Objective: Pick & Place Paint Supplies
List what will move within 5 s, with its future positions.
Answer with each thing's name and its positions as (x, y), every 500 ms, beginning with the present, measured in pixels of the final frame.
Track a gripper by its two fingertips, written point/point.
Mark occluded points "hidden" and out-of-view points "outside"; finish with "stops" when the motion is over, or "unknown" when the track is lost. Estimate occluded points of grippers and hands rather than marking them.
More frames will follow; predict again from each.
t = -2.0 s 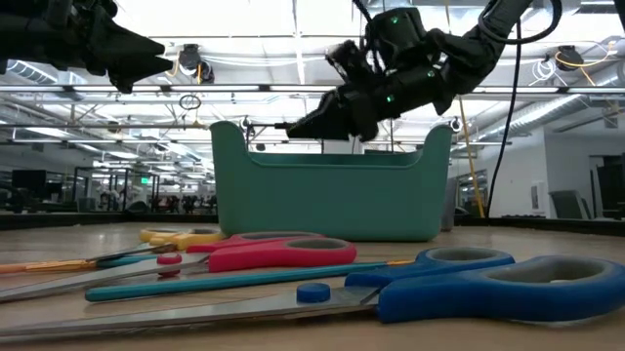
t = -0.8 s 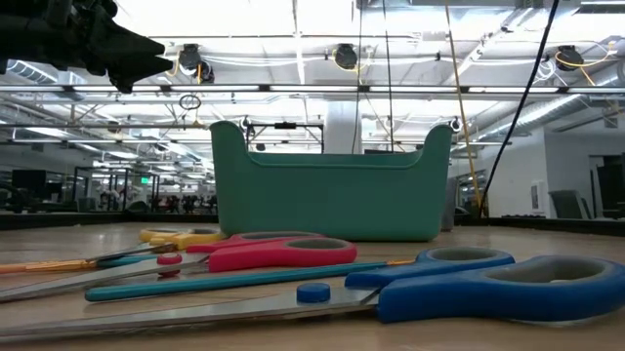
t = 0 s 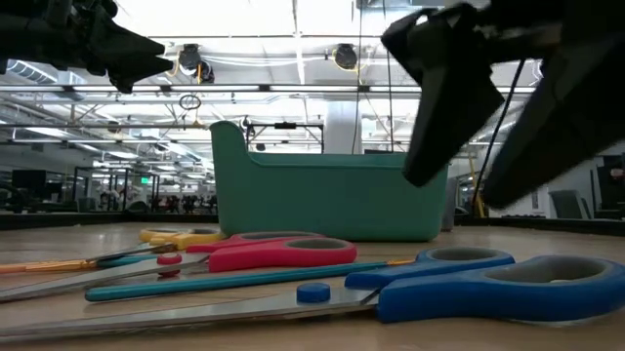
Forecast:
blue-handled scissors: (376, 295) (377, 295) (393, 288) (387, 280) (383, 255) (375, 198) hidden hidden hidden hidden hidden
robot's right gripper: (472, 125)/(419, 126) (540, 210)/(476, 203) (535, 256)/(485, 246) (519, 259)/(498, 255) (501, 216)/(482, 215) (489, 192)/(470, 194) (473, 132)/(452, 140) outside outside outside outside

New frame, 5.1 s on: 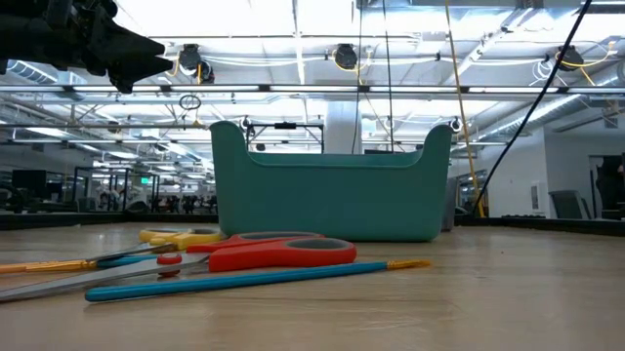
blue-handled scissors: hidden hidden hidden (337, 64) (340, 128) (344, 174) hidden hidden hidden hidden hidden
robot's left gripper: (174, 65)/(165, 50) (174, 65)/(165, 50) (174, 65)/(165, 50) (174, 65)/(165, 50) (174, 65)/(165, 50) (174, 65)/(165, 50) (174, 65)/(165, 50) (174, 65)/(165, 50) (174, 65)/(165, 50) (175, 56)/(166, 41) (175, 49)/(167, 20)
robot's right gripper: outside outside outside (369, 64)/(367, 71) (373, 118)/(374, 121) (382, 169)/(381, 169) (383, 197)/(382, 196) (358, 172)/(358, 173) (376, 16)/(371, 33) outside outside

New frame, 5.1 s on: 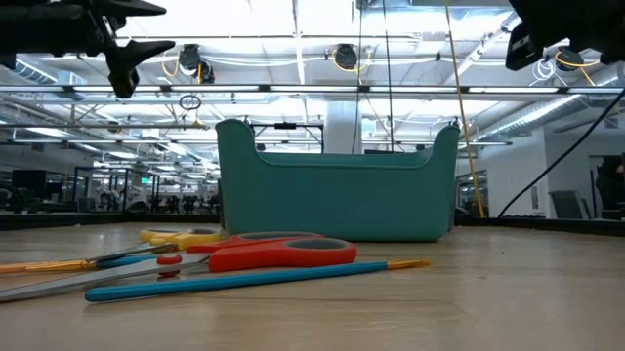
yellow-handled scissors: (171, 242) (171, 242) (171, 242) (170, 242) (160, 241) (148, 230) (150, 202) (169, 237) (167, 237) (164, 236) (164, 227)
blue paintbrush: (127, 258) (127, 258) (127, 258) (127, 258) (127, 258) (124, 258) (114, 255) (115, 256) stops
robot's left gripper: (176, 44)/(166, 13) (179, 125)/(174, 100) (167, 209)/(166, 203) (171, 235)/(166, 241) (148, 247)/(142, 253) (141, 249)/(139, 251) (149, 184)/(148, 184) (173, 146)/(170, 144) (162, 227)/(136, 242) (145, 253)/(134, 258) (137, 257)/(134, 258)
robot's right gripper: outside outside outside/(487, 8) (493, 1)/(483, 12) stops

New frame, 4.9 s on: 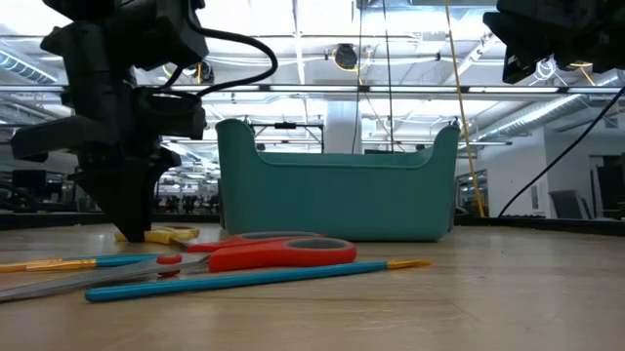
yellow-handled scissors: (162, 236) (172, 189) (193, 129) (230, 50) (257, 3) (270, 5) (283, 8) (295, 85) (323, 139) (347, 162) hidden
teal plastic bin: (336, 193) (336, 193) (336, 193) (336, 193) (336, 193) (336, 193) (336, 193) (336, 193) (336, 193) (343, 189) (352, 184)
robot's left gripper: (138, 256)/(134, 258) (139, 236)/(138, 237) (152, 138)/(151, 138) (217, 37)/(216, 35) outside outside (278, 15)/(279, 14) (294, 92)/(295, 91) (299, 151)/(301, 150) (300, 187)/(302, 186) (300, 189)/(303, 188)

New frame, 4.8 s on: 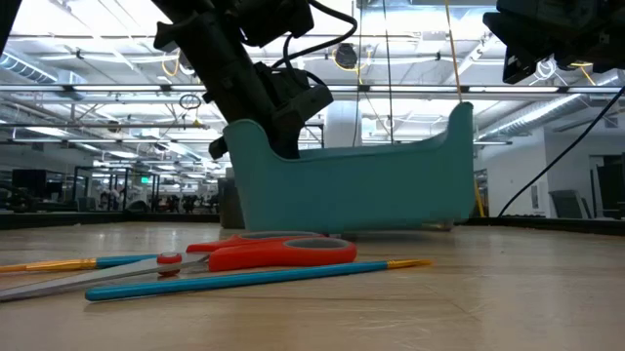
robot's left gripper: (300, 189)/(303, 188) (299, 190)/(303, 189) (305, 171)/(318, 168) (312, 56)/(321, 35) (385, 80)/(395, 53) (443, 166)/(460, 156) (426, 173)/(445, 165) (429, 108)/(446, 96) (341, 93)/(348, 77) (289, 192)/(298, 192) (291, 218)/(304, 225)

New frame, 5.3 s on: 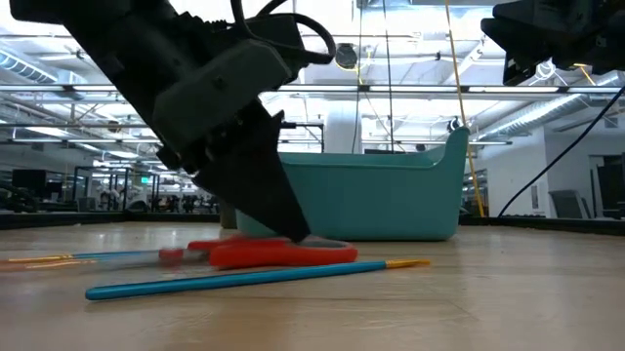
red-handled scissors: (217, 256) (223, 253) (221, 253) (216, 254) (216, 254) (220, 235) (225, 213) (228, 203) (239, 136) (230, 69) (223, 17)
blue paintbrush: (137, 260) (166, 257) (166, 257) (183, 253) (191, 252) (189, 252) stops
blue paintbrush: (125, 253) (154, 254) (154, 254) (187, 245) (222, 239) (229, 238) stops
robot's left gripper: (289, 228)/(302, 234) (288, 259)/(302, 269) (285, 261)/(300, 273) (288, 267)/(295, 272) (302, 260)/(310, 264) (315, 214)/(322, 214) (327, 201)/(336, 199) (329, 194)/(339, 192) (335, 135)/(344, 127) (338, 63)/(346, 49) (334, 10)/outside

